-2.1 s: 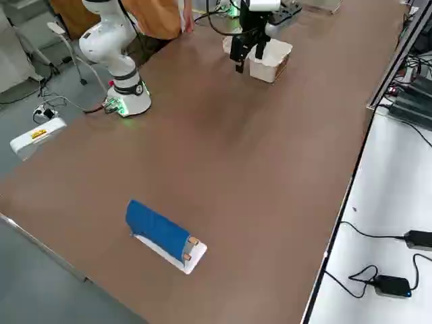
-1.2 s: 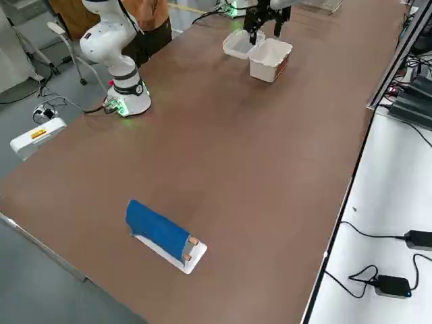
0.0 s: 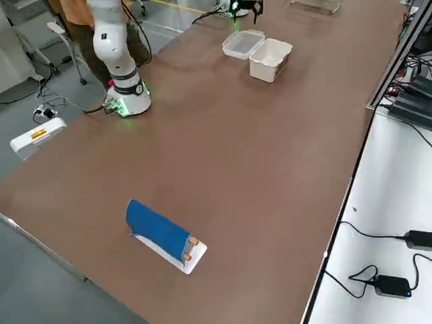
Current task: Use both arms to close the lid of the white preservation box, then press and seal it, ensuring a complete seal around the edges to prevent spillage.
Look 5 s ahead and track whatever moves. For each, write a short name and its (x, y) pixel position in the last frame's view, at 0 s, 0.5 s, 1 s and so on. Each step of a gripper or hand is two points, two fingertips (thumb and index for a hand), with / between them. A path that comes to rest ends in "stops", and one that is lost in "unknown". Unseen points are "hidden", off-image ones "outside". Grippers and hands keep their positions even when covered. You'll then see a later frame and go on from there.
translucent white box lid: (244, 44) (244, 44) (244, 44) (244, 44) (244, 45) (244, 45) (245, 44) (246, 41) (247, 39) (248, 36) (251, 34)
left gripper: (234, 23)/(254, 24) (227, 32)/(245, 34) (228, 34)/(241, 36) (229, 36)/(237, 38) (230, 38)/(233, 39) (231, 39)/(234, 40) (233, 37)/(235, 37) (235, 33)/(238, 33) (238, 29)/(240, 29) (241, 24)/(243, 24) (248, 20)/(250, 20)

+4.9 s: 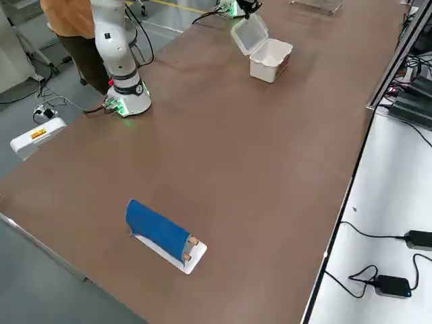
translucent white box lid: (250, 34) (258, 37) (266, 41) (271, 44) (272, 46) (272, 48) stops
left gripper: (246, 19)/(248, 19) (259, 23)/(261, 23) (272, 27)/(274, 27) (278, 31)/(280, 31) (275, 34)/(277, 34) (274, 38)/(277, 38) (275, 41)/(277, 41) stops

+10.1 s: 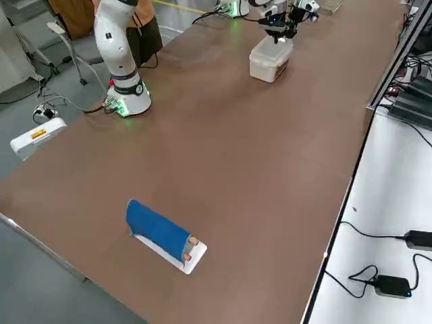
left gripper: (275, 43)/(277, 43) (275, 43)/(277, 43) (275, 43)/(277, 43) (275, 43)/(277, 43) (273, 44)/(275, 44) (270, 45)/(272, 45) (267, 50)/(270, 50) (261, 61)/(264, 61) (258, 66)/(261, 66) stops
right gripper: (283, 39)/(286, 40) (283, 39)/(286, 40) (284, 37)/(287, 38) (286, 33)/(289, 33) (290, 27)/(293, 27) (295, 20)/(298, 21) (289, 24)/(292, 25) (286, 33)/(288, 34) (282, 40)/(285, 40) stops

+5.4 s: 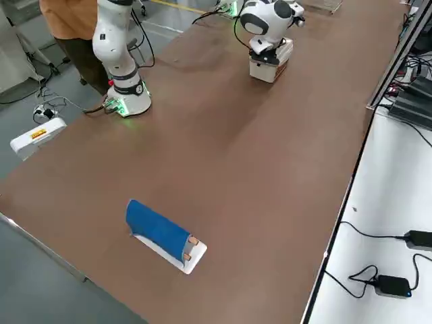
left gripper: (257, 65)/(260, 66) (257, 66)/(260, 66) (258, 66)/(260, 67) (258, 66)/(260, 67) (258, 67)/(260, 67) (259, 65)/(261, 65) (263, 60)/(266, 61) (278, 57)/(281, 57) (288, 56)/(291, 57) (291, 59)/(293, 61) (292, 59)/(295, 61)
right gripper: (280, 43)/(283, 43) (280, 43)/(283, 43) (280, 43)/(283, 43) (280, 43)/(283, 43) (281, 43)/(284, 43) (284, 41)/(287, 42) (291, 37)/(293, 38) (299, 27)/(302, 27) (304, 20)/(306, 21) outside outside
human hand on the left: outside outside outside outside outside outside (47, 6)/(45, 11) (59, 8)/(58, 15) (65, 9)/(66, 17) outside outside

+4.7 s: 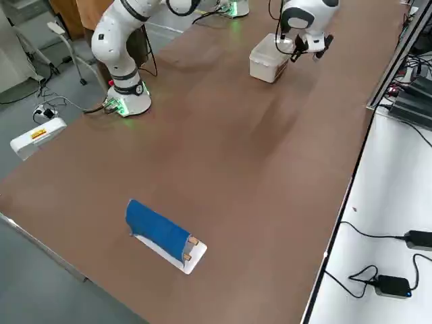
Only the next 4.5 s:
human hand on the left: outside (57, 14)/(57, 21) (62, 17)/(62, 26) (68, 21)/(68, 32) (76, 25)/(76, 36) (92, 24)/(91, 33) (89, 27)/(89, 35) (73, 32)/(74, 40) (63, 34)/(65, 43) outside

